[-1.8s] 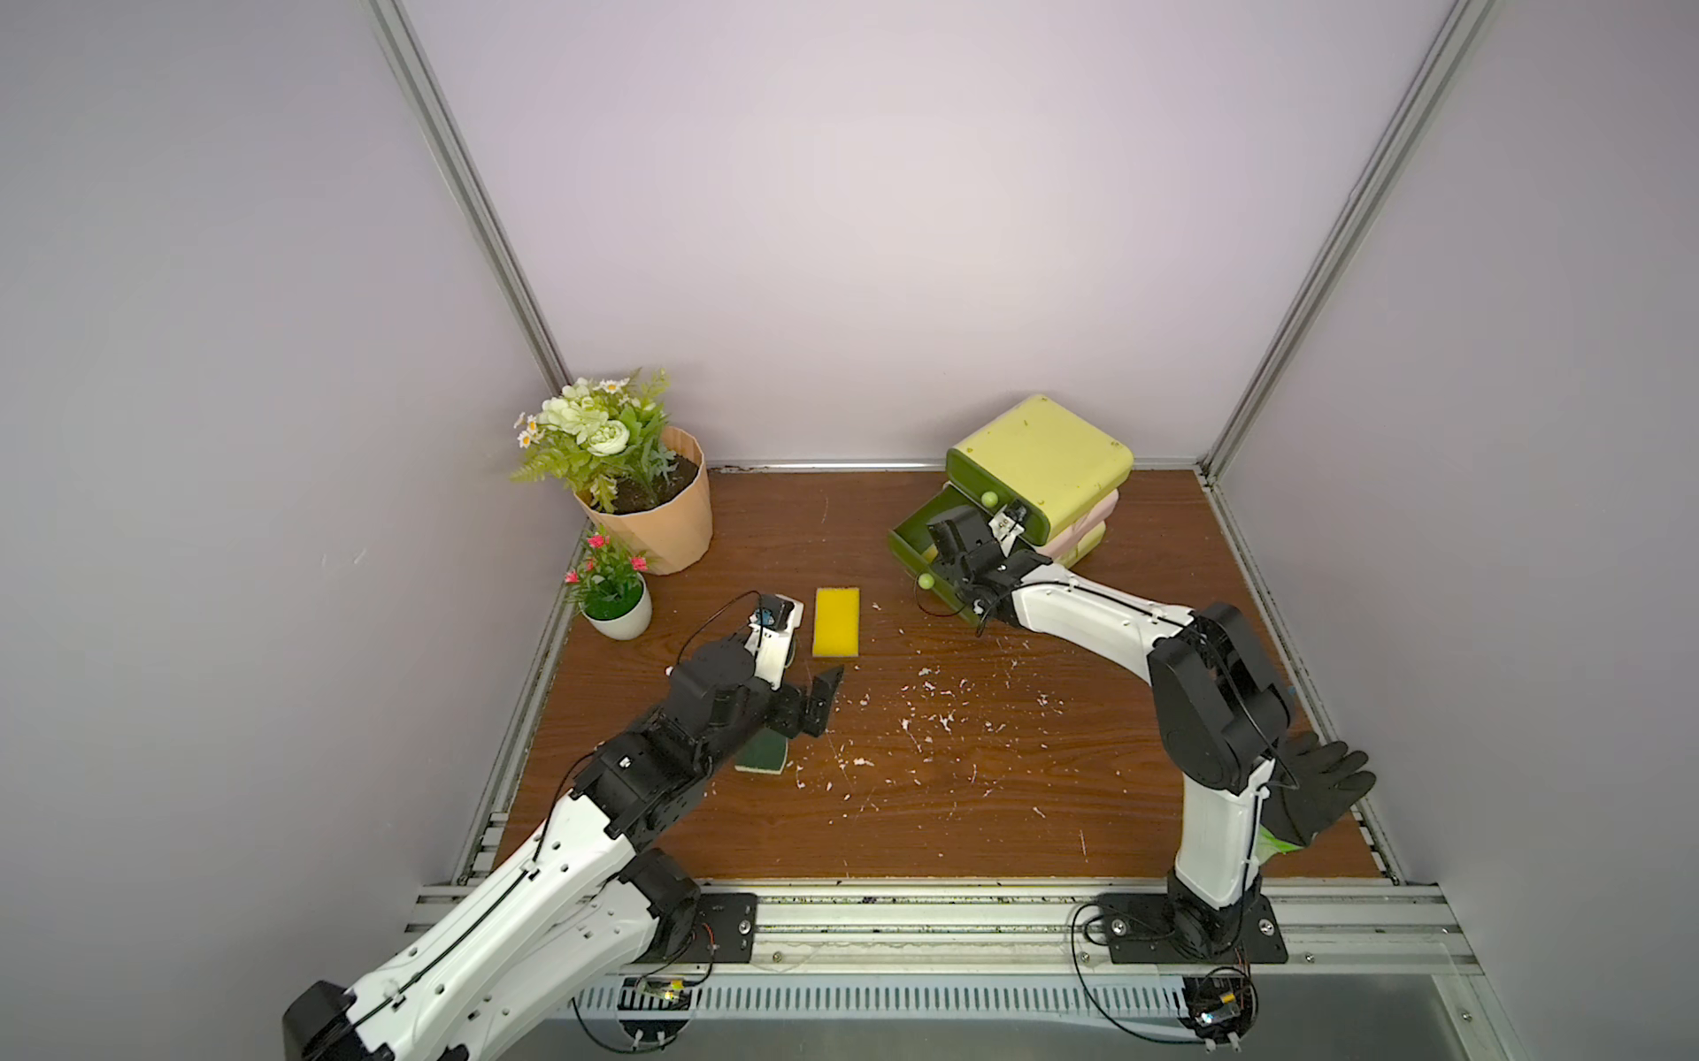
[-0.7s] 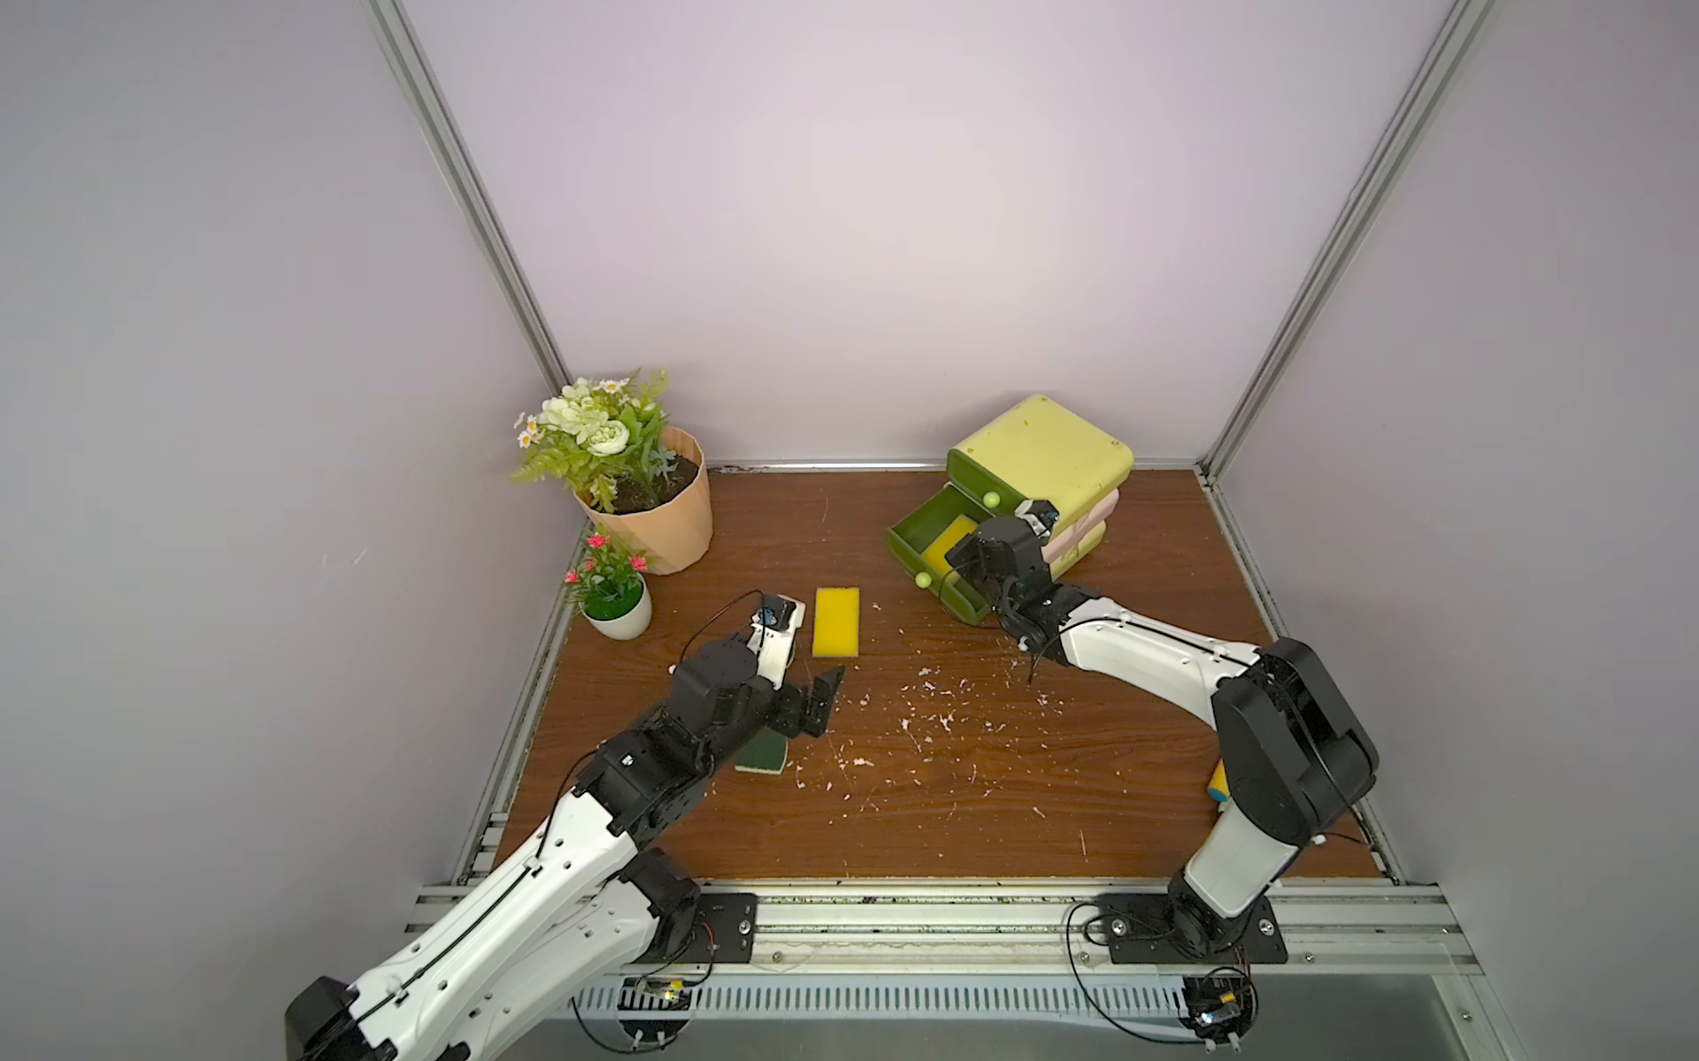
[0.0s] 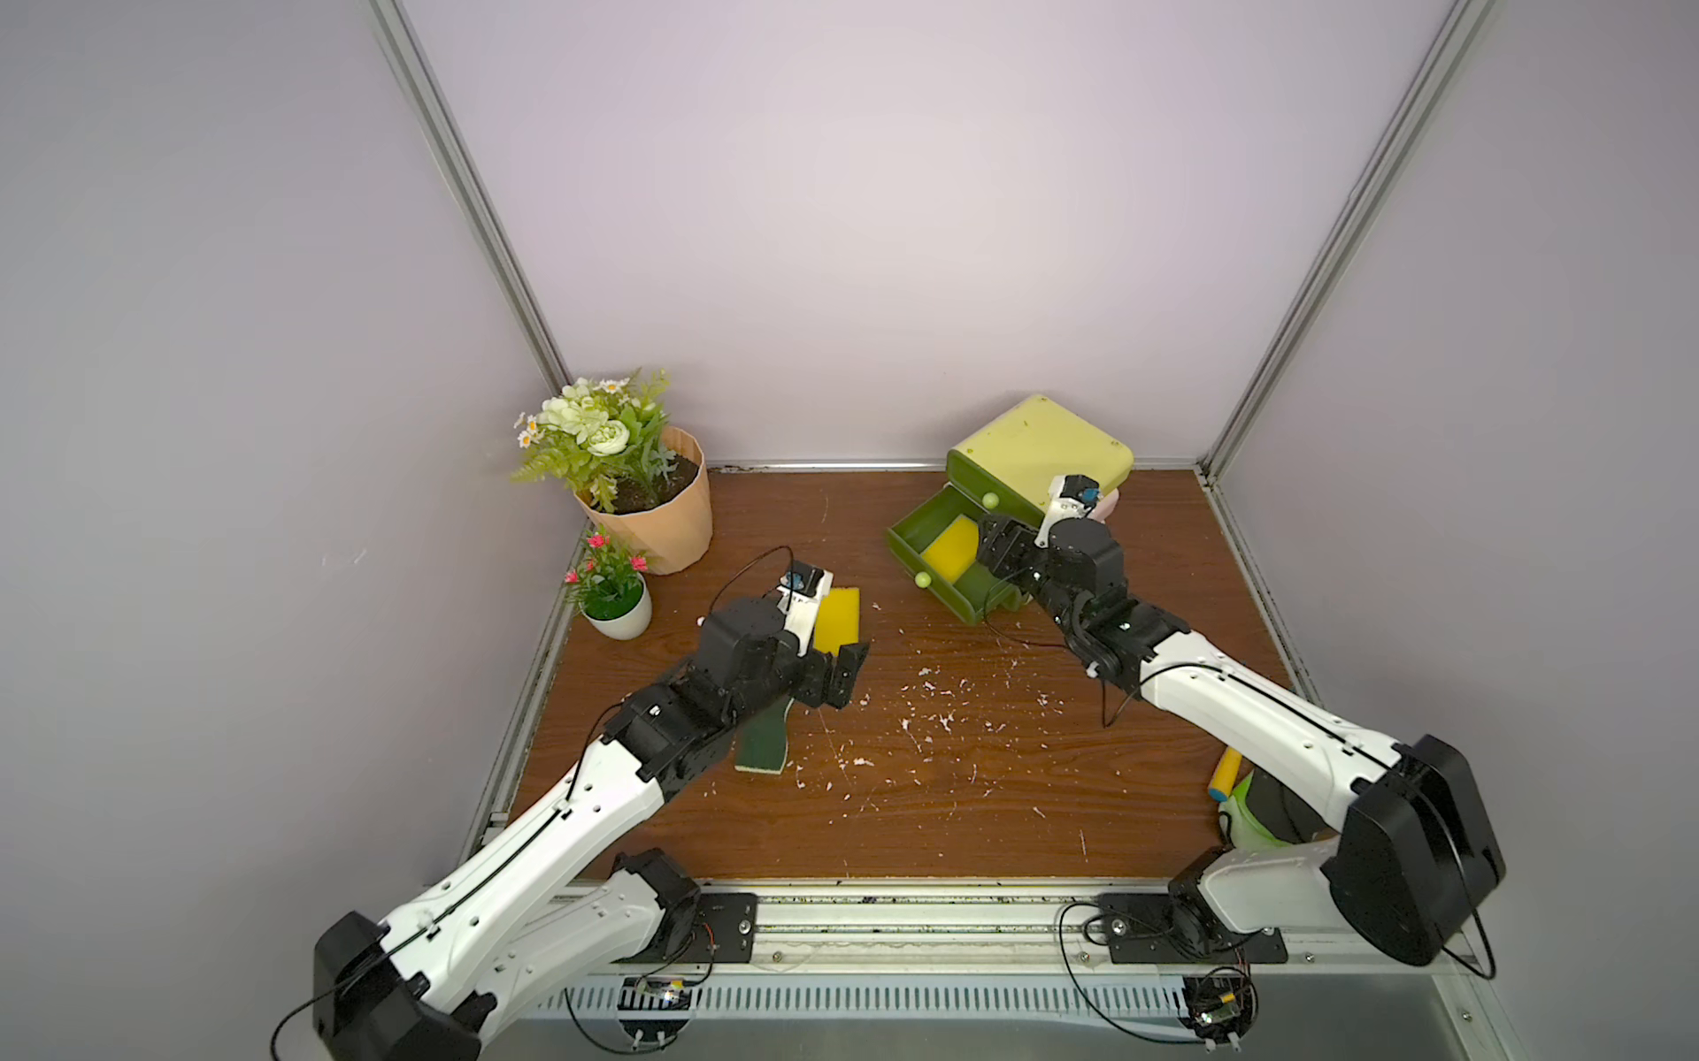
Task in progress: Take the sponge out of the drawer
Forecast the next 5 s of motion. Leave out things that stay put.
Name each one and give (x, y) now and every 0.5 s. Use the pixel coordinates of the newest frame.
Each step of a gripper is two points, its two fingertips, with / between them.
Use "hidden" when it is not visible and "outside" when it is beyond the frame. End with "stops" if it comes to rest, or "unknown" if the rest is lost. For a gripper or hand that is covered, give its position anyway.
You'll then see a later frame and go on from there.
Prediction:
robot's left gripper: (806, 617)/(868, 643) (885, 554)/(942, 578) (923, 515)/(977, 543) (929, 525)/(976, 558) (937, 528)/(982, 560) (942, 524)/(983, 556) (942, 524)/(982, 556) (942, 505)/(987, 537) (929, 518)/(976, 545) (923, 528)/(974, 538) (874, 568)/(921, 566)
robot's right gripper: (984, 517)/(1024, 531) (1013, 587)/(1065, 589) (1051, 592)/(1101, 595) (1054, 591)/(1103, 594) (1053, 593)/(1101, 596) (1052, 594)/(1098, 596) (1051, 594)/(1098, 597) (1048, 595)/(1095, 597) (1048, 595)/(1095, 597) (1046, 597)/(1092, 597) (992, 556)/(1036, 531)

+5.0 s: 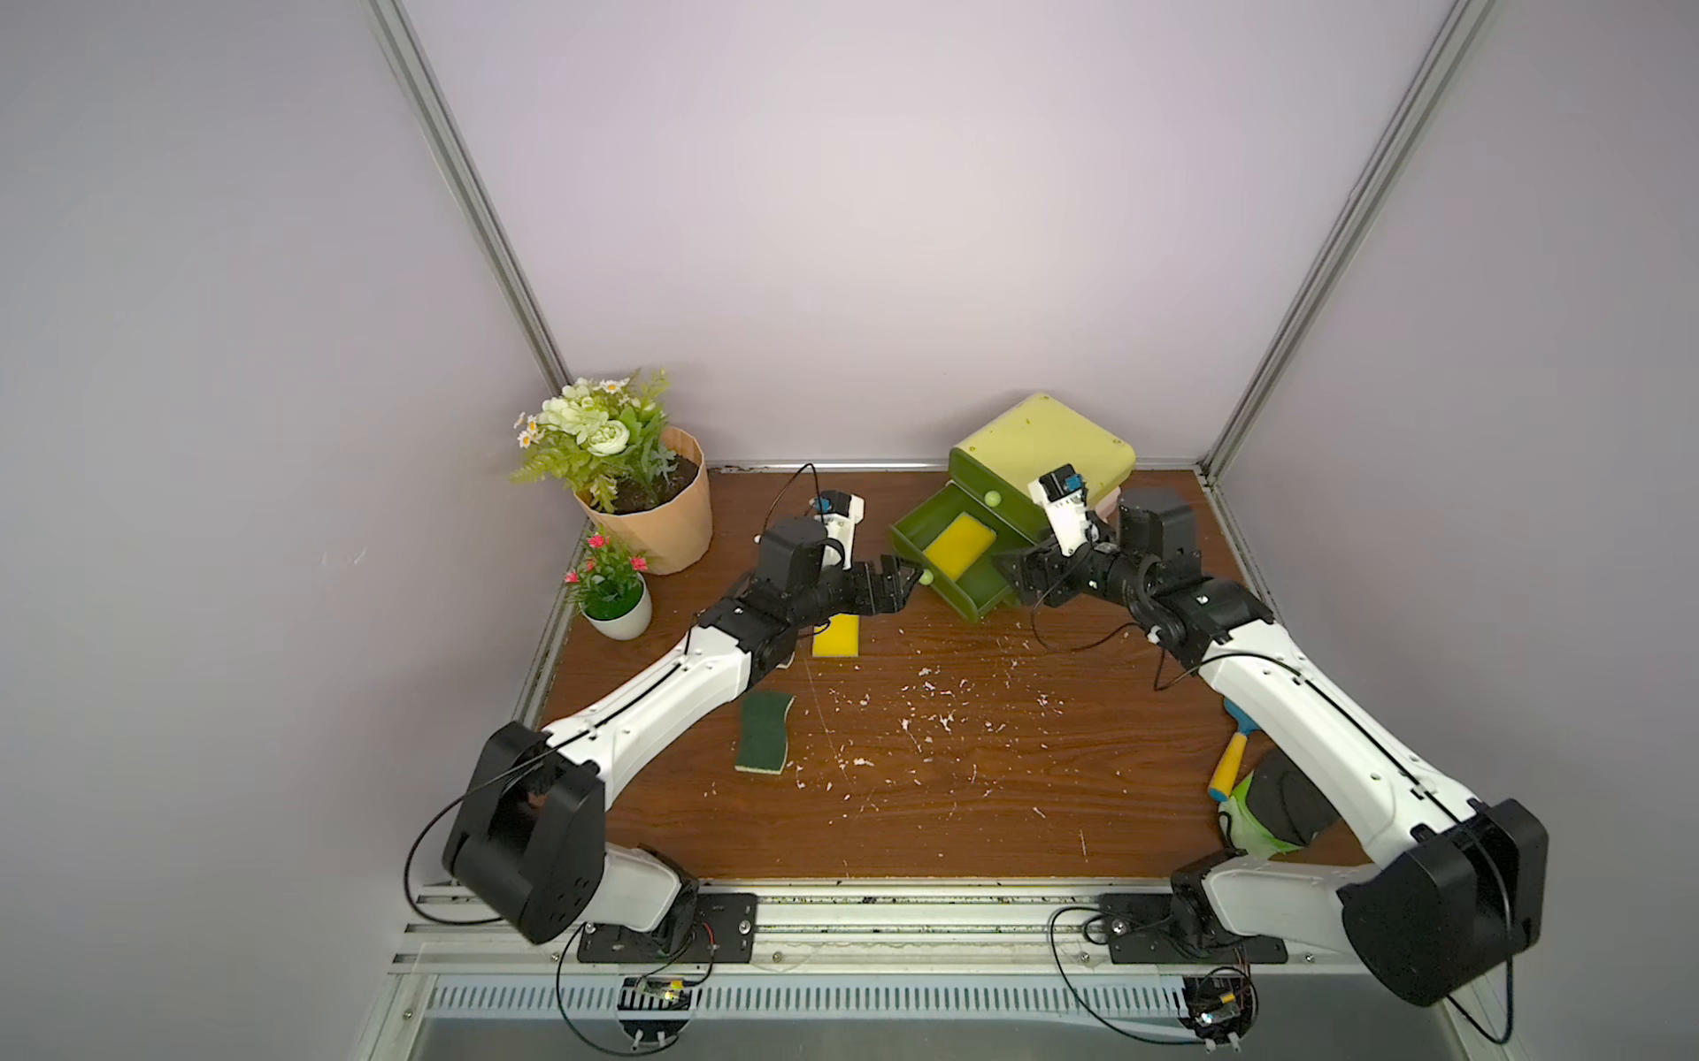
yellow sponge: (958, 546) (958, 548) (958, 549) (953, 546) (950, 544) (949, 540) (948, 537) (948, 533) (928, 569) (909, 605) (893, 662)
robot's left gripper: (874, 568)/(921, 566) (804, 575)/(862, 585) (794, 610)/(853, 627) (779, 625)/(830, 631) stops
robot's right gripper: (992, 556)/(1036, 531) (949, 524)/(950, 465) (965, 563)/(949, 524) (974, 567)/(956, 534) (970, 565)/(957, 544) (965, 560)/(953, 539) (956, 543)/(955, 542) (958, 541)/(957, 540) (958, 533)/(957, 533) (914, 544)/(914, 543) (908, 700)/(907, 700)

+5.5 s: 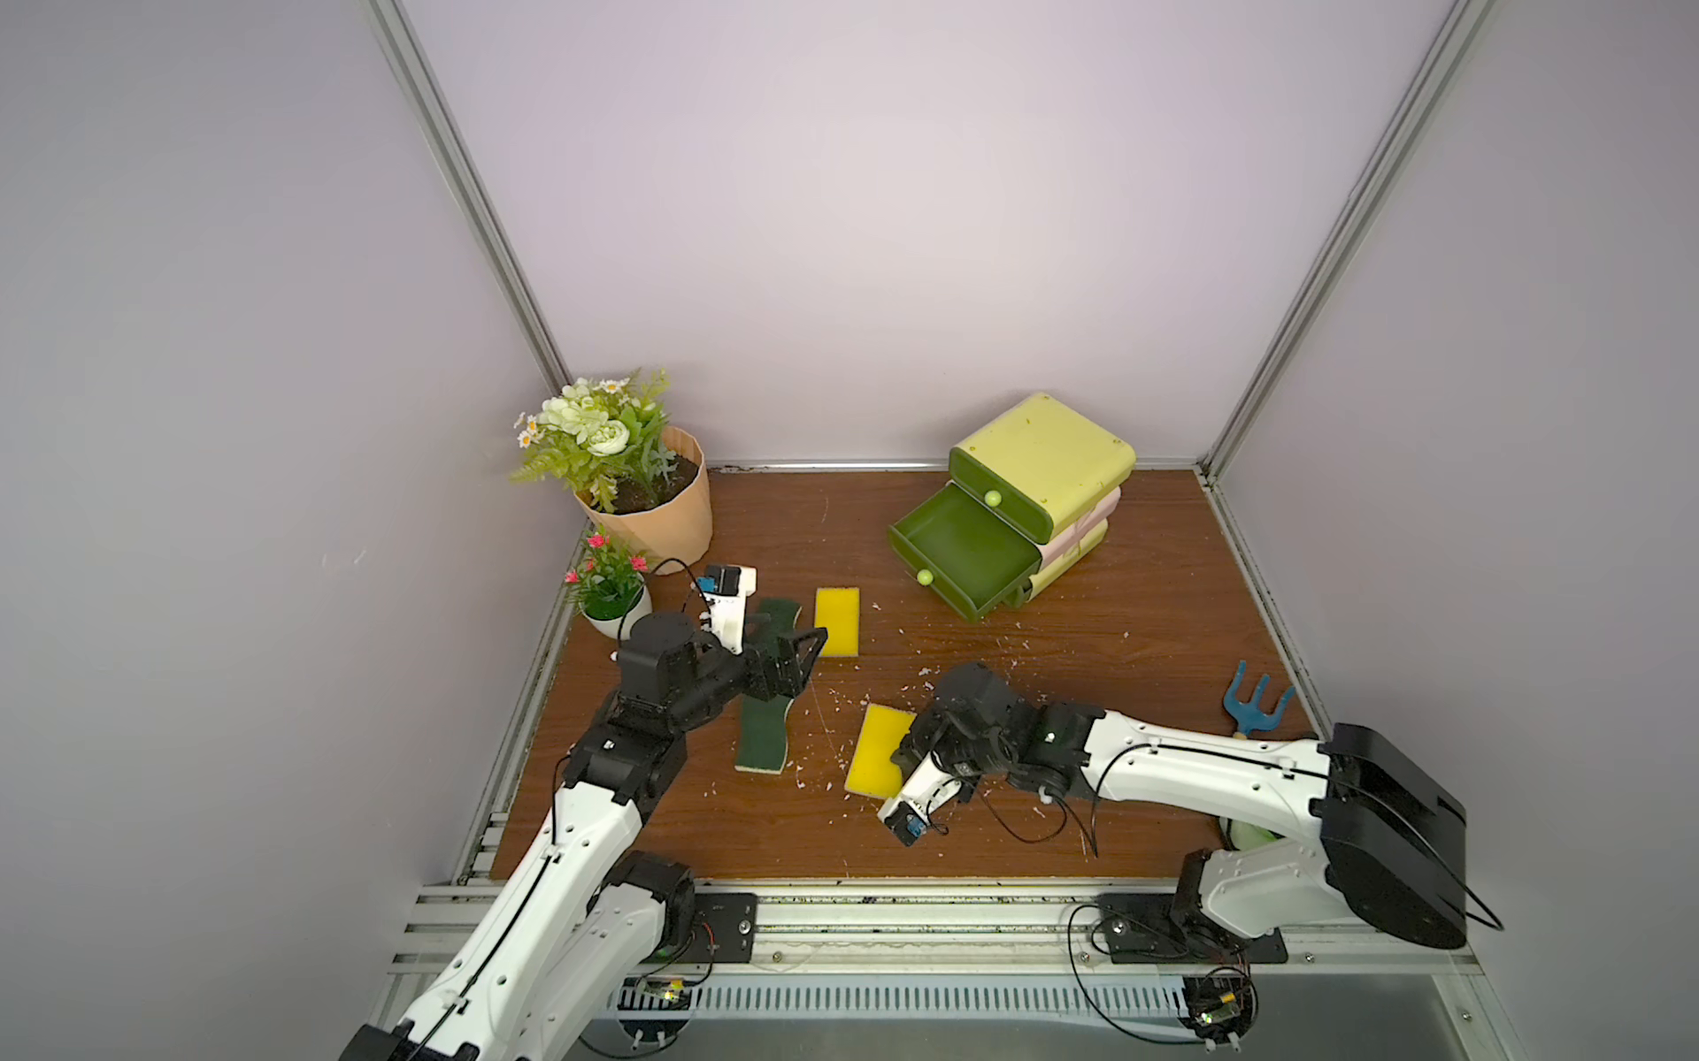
yellow sponge: (881, 751) (852, 756) (826, 740) stops
robot's right gripper: (892, 757)/(892, 757) (863, 763)/(862, 762) (845, 748)/(830, 736) (859, 740)/(829, 695) (844, 778)/(860, 702) (845, 794)/(877, 730) (839, 782)/(874, 720) (841, 781)/(876, 720) (846, 770)/(885, 714) (859, 767)/(901, 710) (898, 696)/(953, 651)

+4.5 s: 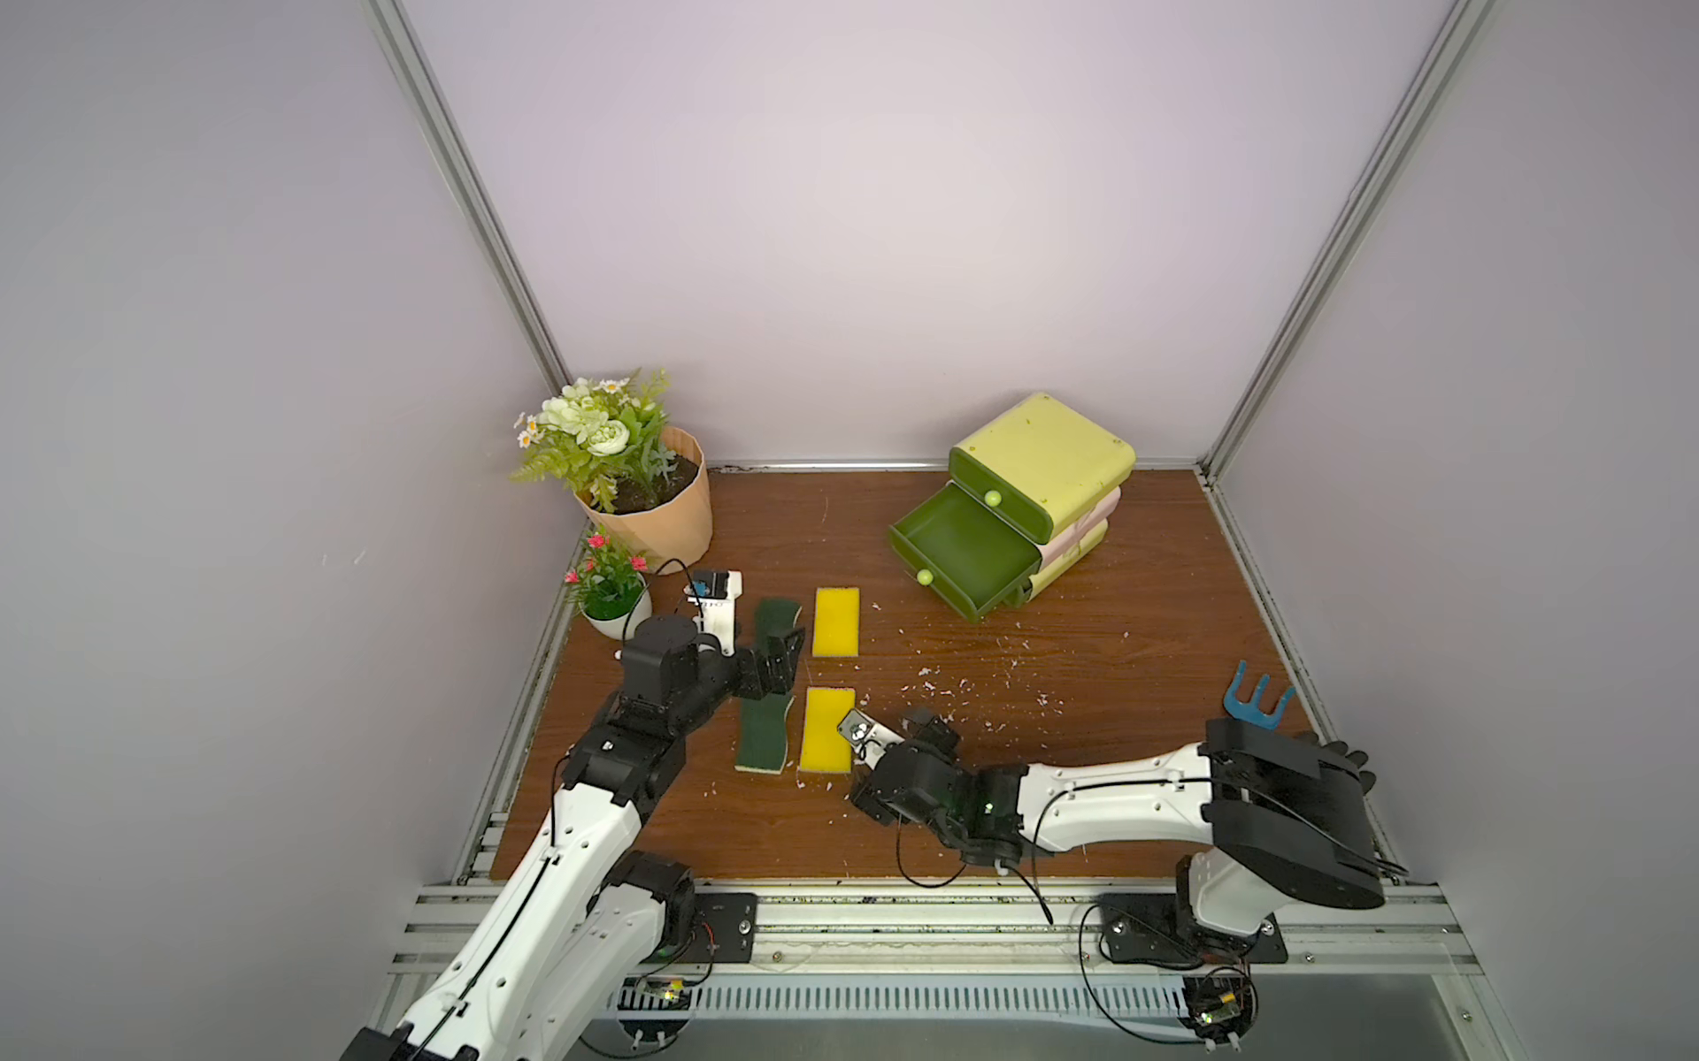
green drawer with knob: (964, 549) (964, 549) (964, 549) (964, 549) (964, 549) (969, 542) (980, 532) (996, 521) (1011, 514) stops
robot's left gripper: (744, 624)/(802, 629) (782, 631)/(820, 621) (860, 616)/(880, 598) (912, 605)/(923, 588) (927, 586)/(933, 575) (937, 580)/(941, 572) (950, 555)/(952, 551) (971, 548)/(974, 543) (988, 532)/(992, 526) (985, 537)/(993, 525) (962, 567)/(972, 552)
robot's right gripper: (859, 767)/(901, 710) (898, 696)/(953, 651) (977, 651)/(1039, 629) (1027, 644)/(1086, 645) (1036, 638)/(1093, 643) (1043, 637)/(1098, 643) (1053, 637)/(1109, 645) (1057, 637)/(1113, 647) (1065, 640)/(1122, 651) stops

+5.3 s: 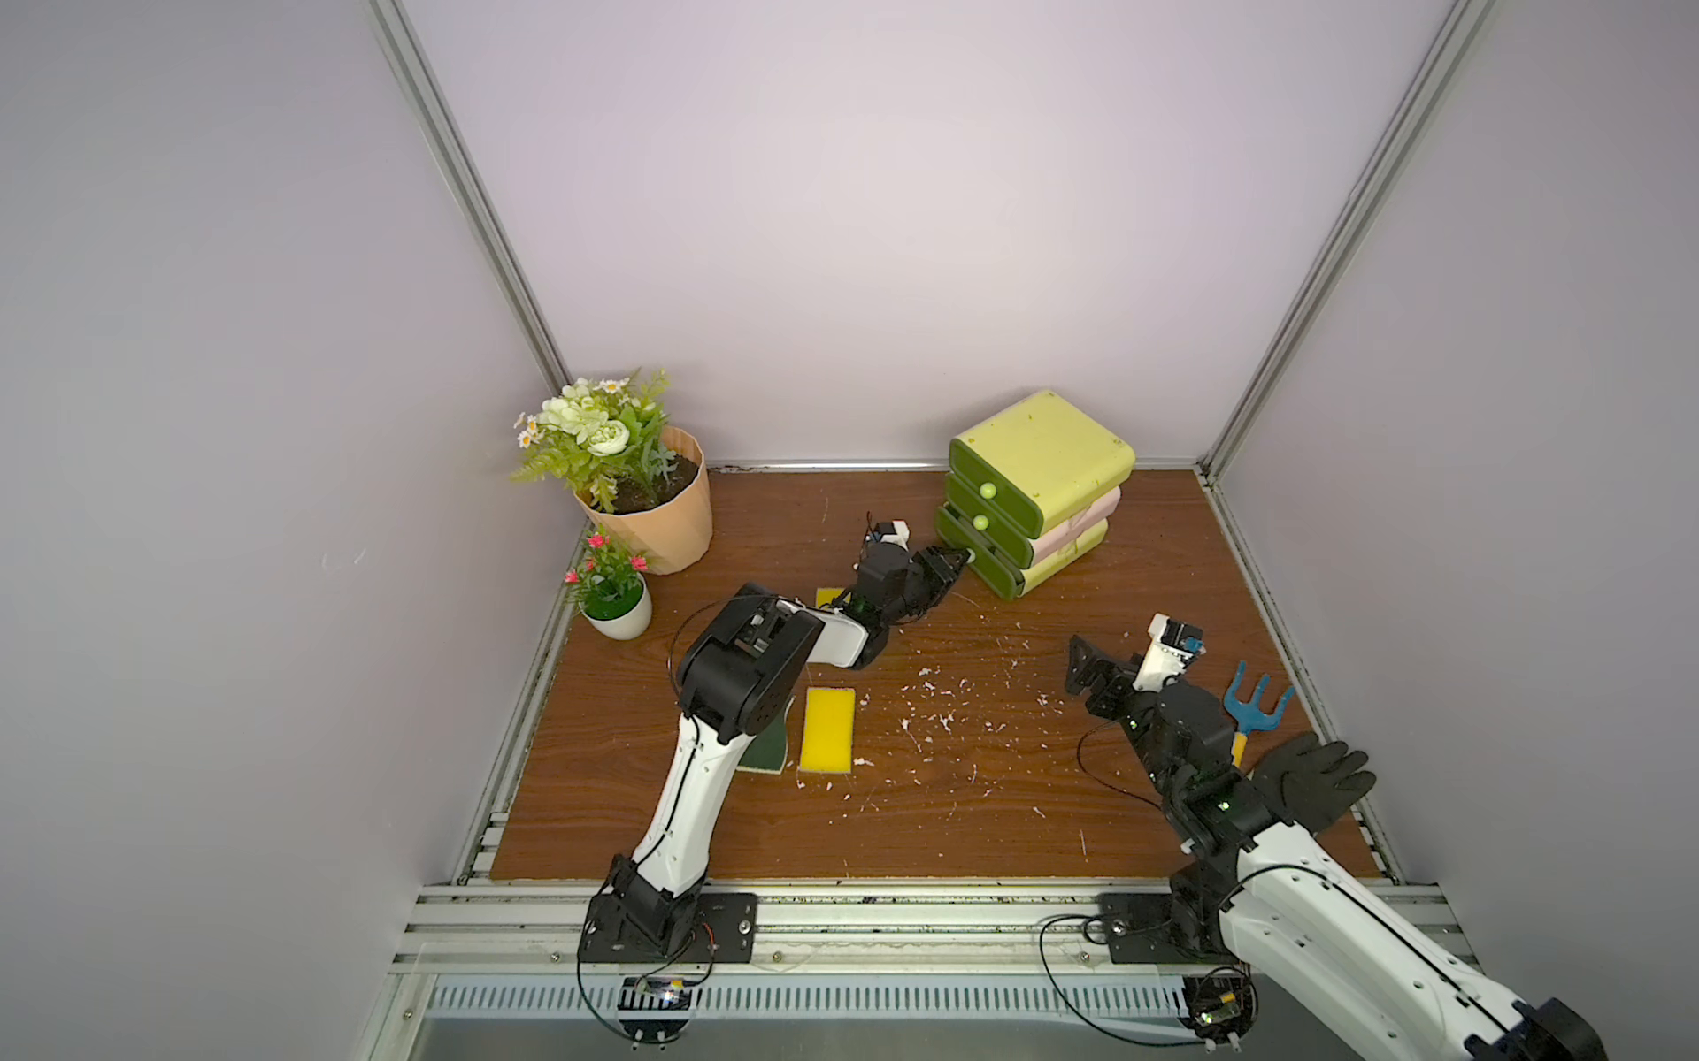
green drawer with knob: (1009, 544) (1009, 544) (1009, 544) (1009, 544) (1009, 544) (998, 549) (981, 561) (971, 571) stops
robot's left gripper: (956, 565)/(965, 551) (957, 556)/(966, 541) (960, 551)/(970, 536) (960, 561)/(971, 545) (967, 559)/(975, 545) (964, 562)/(969, 553) (946, 582)/(951, 573) (933, 604)/(942, 588) (913, 600)/(940, 573) (891, 619)/(939, 603) (883, 622)/(937, 610)
robot's right gripper: (1074, 638)/(1131, 652) (1075, 641)/(1132, 654) (1076, 640)/(1133, 654) (1076, 640)/(1132, 654) (1077, 639)/(1133, 653) (1078, 639)/(1133, 653) (1078, 639)/(1133, 653) (1079, 638)/(1134, 653) (1079, 639)/(1136, 655) (1036, 593)/(1093, 606) (1039, 557)/(1095, 574)

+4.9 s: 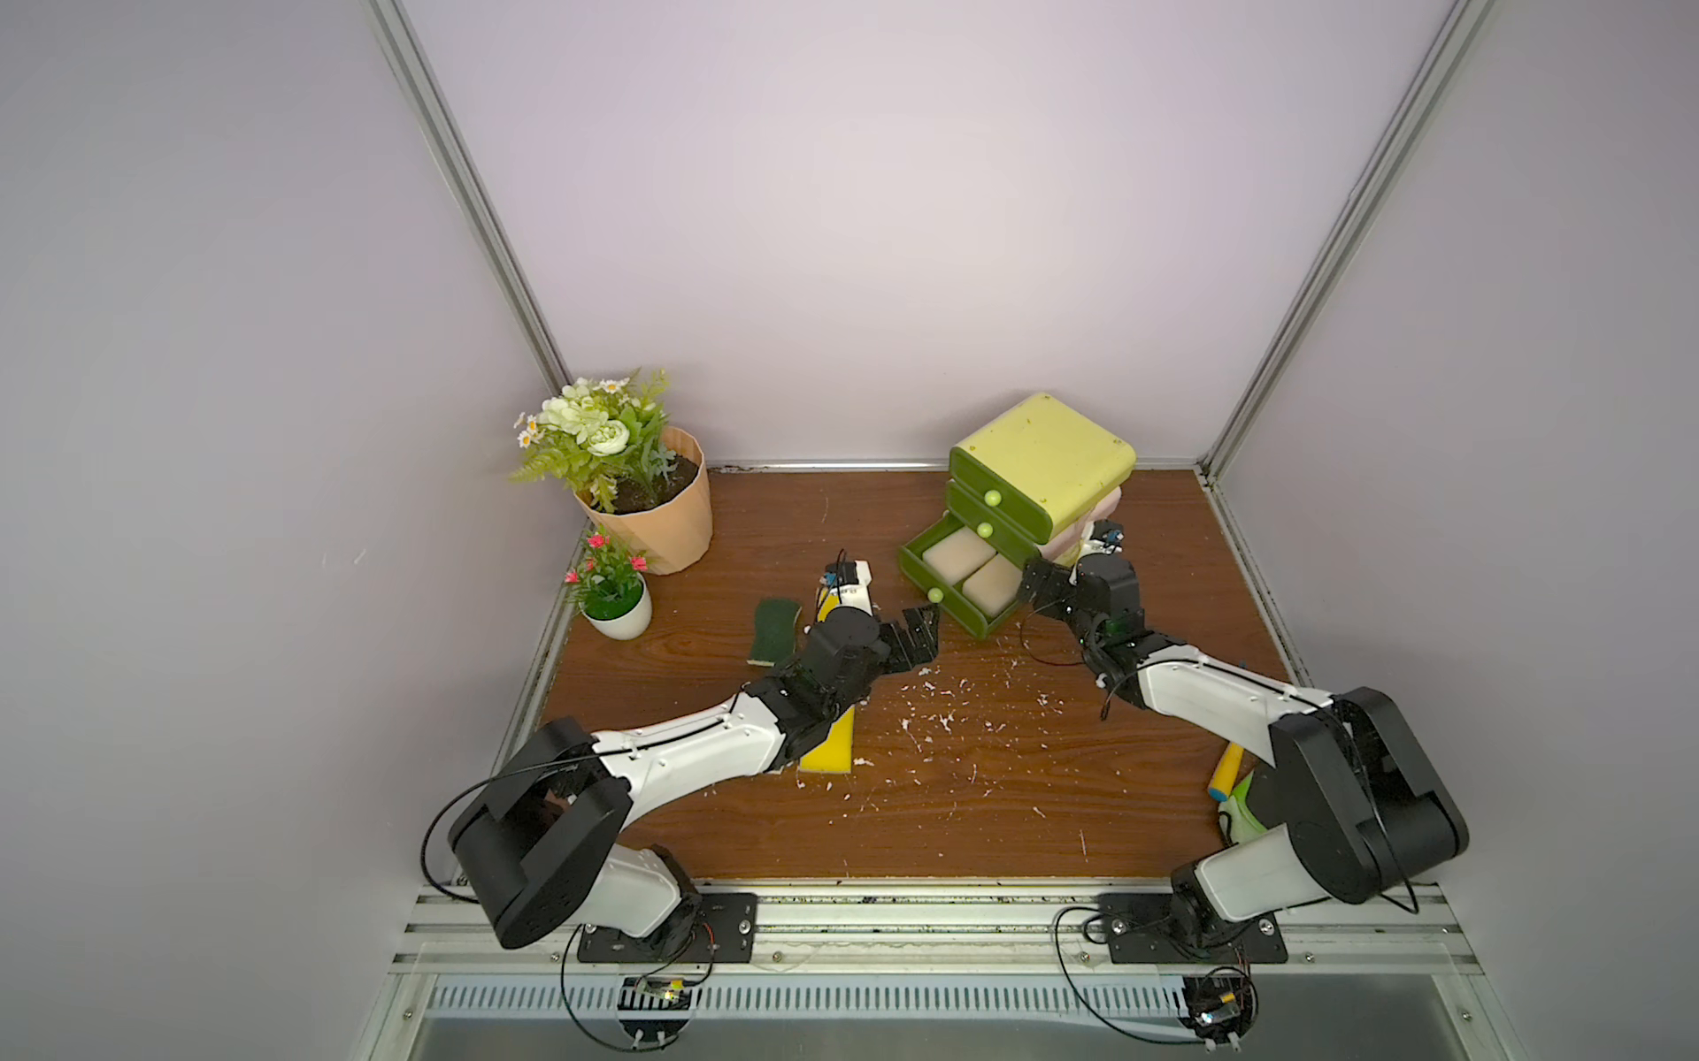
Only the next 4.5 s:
green drawer with knob: (969, 573) (991, 574) (1012, 575) (1017, 576) (1017, 576) (1017, 576) (1015, 579) (1010, 594) stops
beige sponge: (958, 554) (975, 558) (992, 562) (998, 562) (1001, 562) (1000, 562) (996, 566) (988, 578) hidden hidden
beige sponge: (993, 584) (1016, 582) (1039, 581) (1043, 581) (1043, 581) (1043, 581) (1042, 584) (1035, 597) stops
robot's left gripper: (885, 619)/(937, 607) (885, 617)/(941, 607) (916, 610)/(976, 608) (945, 578)/(1007, 581) (935, 553)/(988, 554) (933, 559)/(973, 560) (939, 563)/(967, 564) (931, 576)/(968, 578) (956, 544)/(1006, 552) (994, 566)/(1038, 577)
robot's right gripper: (1030, 560)/(1087, 575) (1083, 552)/(1135, 578) (1108, 556)/(1155, 587) (1093, 602)/(1140, 629) (1095, 599)/(1141, 626) (1096, 598)/(1142, 625) (1096, 598)/(1142, 624) (1096, 598)/(1142, 624) (1097, 596)/(1143, 623) (1113, 597)/(1160, 625)

